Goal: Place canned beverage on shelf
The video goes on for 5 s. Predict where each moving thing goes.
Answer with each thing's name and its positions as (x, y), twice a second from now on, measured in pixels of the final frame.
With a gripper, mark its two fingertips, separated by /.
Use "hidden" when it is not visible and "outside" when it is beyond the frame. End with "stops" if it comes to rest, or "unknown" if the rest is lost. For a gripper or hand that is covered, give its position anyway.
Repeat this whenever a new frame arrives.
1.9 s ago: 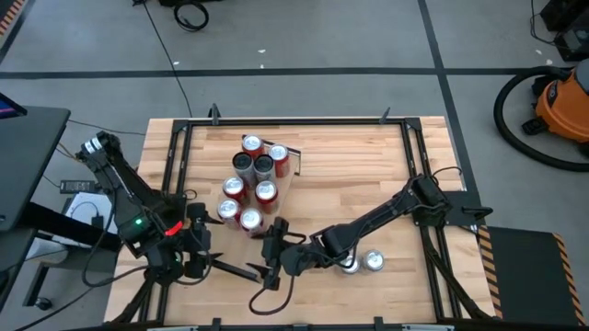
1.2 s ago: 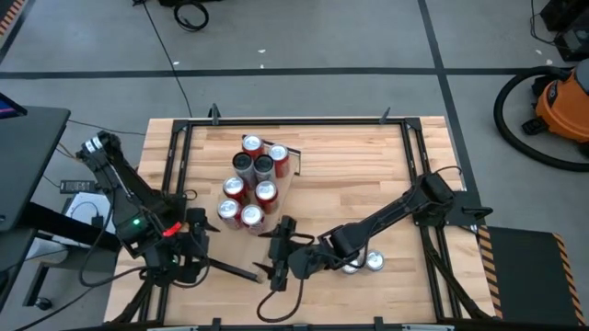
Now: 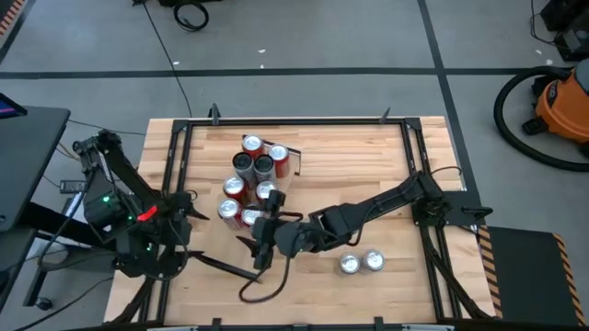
robot's right gripper: (237, 235)/(244, 207) (235, 232)/(242, 204) (242, 230)/(247, 203) (247, 244)/(247, 217) (273, 240)/(277, 213) (279, 230)/(284, 206) (272, 228)/(276, 204) (290, 263)/(297, 238) (326, 275)/(333, 250) (340, 278)/(346, 254) (339, 274)/(347, 250)

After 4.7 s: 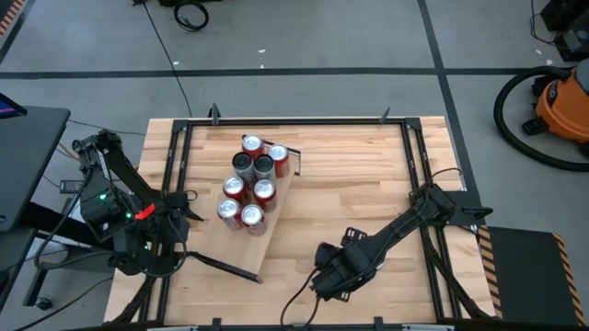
robot's left gripper: (204, 221)/(198, 252) (203, 222)/(197, 253) (207, 222)/(200, 254) (210, 224)/(204, 255) (212, 239)/(202, 270) (222, 224)/(217, 255) (234, 210)/(230, 240) (231, 217)/(224, 247) (224, 226)/(213, 255) (225, 218)/(216, 249) (231, 214)/(224, 242)
robot's right gripper: (340, 277)/(347, 252) (329, 264)/(336, 240) (280, 249)/(285, 223) (269, 235)/(275, 211) (264, 245)/(269, 219) (255, 244)/(258, 216) stops

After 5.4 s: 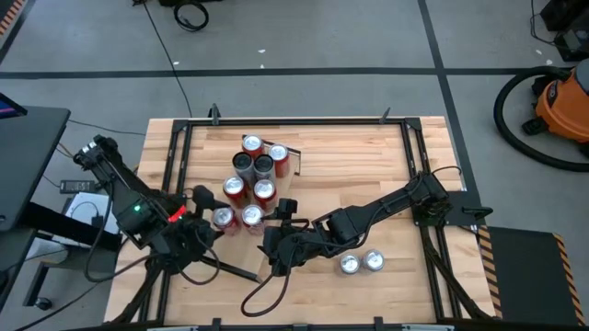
robot's left gripper: (230, 205)/(225, 232) (229, 200)/(225, 226) (233, 217)/(227, 245) (248, 217)/(241, 246) (248, 219)/(241, 247) (243, 218)/(236, 248) (243, 212)/(238, 241) (244, 211)/(239, 240) (246, 214)/(240, 244) (253, 215)/(246, 244) (247, 216)/(239, 247)
robot's right gripper: (258, 247)/(262, 219) (258, 246)/(261, 218) (257, 242)/(260, 215) (260, 240)/(264, 213) (263, 241)/(268, 214) (266, 239)/(272, 214) (260, 241)/(266, 216) (259, 252)/(265, 226) (259, 242)/(266, 217) (261, 242)/(268, 216) (266, 238)/(274, 213)

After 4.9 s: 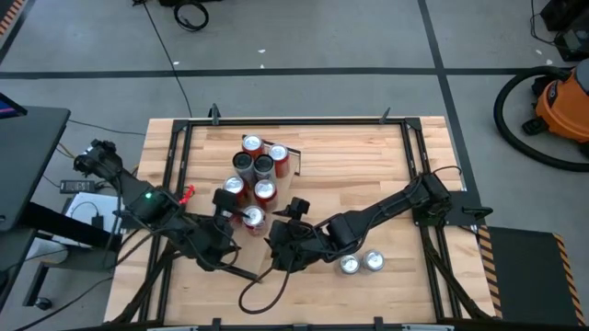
robot's left gripper: (250, 217)/(242, 247) (243, 215)/(236, 245) (244, 214)/(238, 244) (244, 212)/(238, 242) (244, 211)/(238, 241) (242, 224)/(233, 254) (244, 221)/(236, 251) (247, 215)/(240, 245) (235, 232)/(223, 261) (220, 232)/(208, 262) (220, 232)/(208, 261)
robot's right gripper: (265, 239)/(273, 214) (266, 237)/(275, 212) (262, 240)/(270, 215) (260, 252)/(267, 226) (261, 255)/(269, 229) (264, 243)/(272, 219) (260, 244)/(268, 220) (259, 255)/(266, 229) (257, 272)/(259, 245) (266, 268)/(268, 241) (303, 267)/(310, 243)

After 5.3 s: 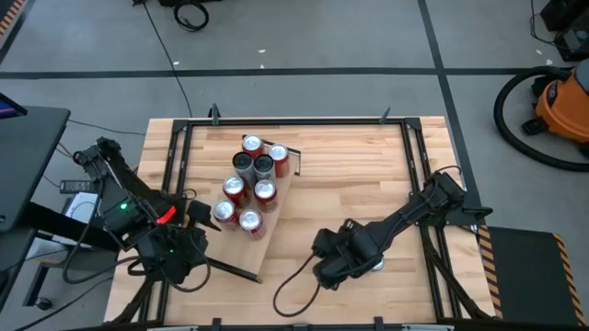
silver soda can: (372, 260) hidden hidden (371, 261) (372, 261) (372, 261) (372, 262) (373, 264) (374, 267) (375, 269) (377, 273)
robot's right gripper: (326, 266)/(337, 243) (345, 273)/(354, 251) (341, 258)/(352, 238) (335, 238)/(348, 219) (348, 251)/(357, 230) (349, 256)/(356, 234) (348, 227)/(361, 210) (347, 217)/(360, 199) (361, 231)/(373, 213) (372, 231)/(385, 214) (378, 241)/(392, 224)

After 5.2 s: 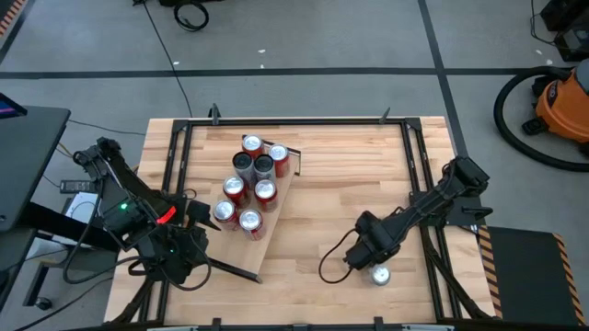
robot's right gripper: (380, 245)/(395, 228) (372, 256)/(388, 240) (361, 254)/(377, 238) (368, 269)/(382, 251) (361, 248)/(374, 229) (319, 259)/(323, 234) (336, 276)/(336, 252) (344, 278)/(343, 254) (350, 275)/(352, 252) (334, 259)/(351, 246) (328, 255)/(335, 232)

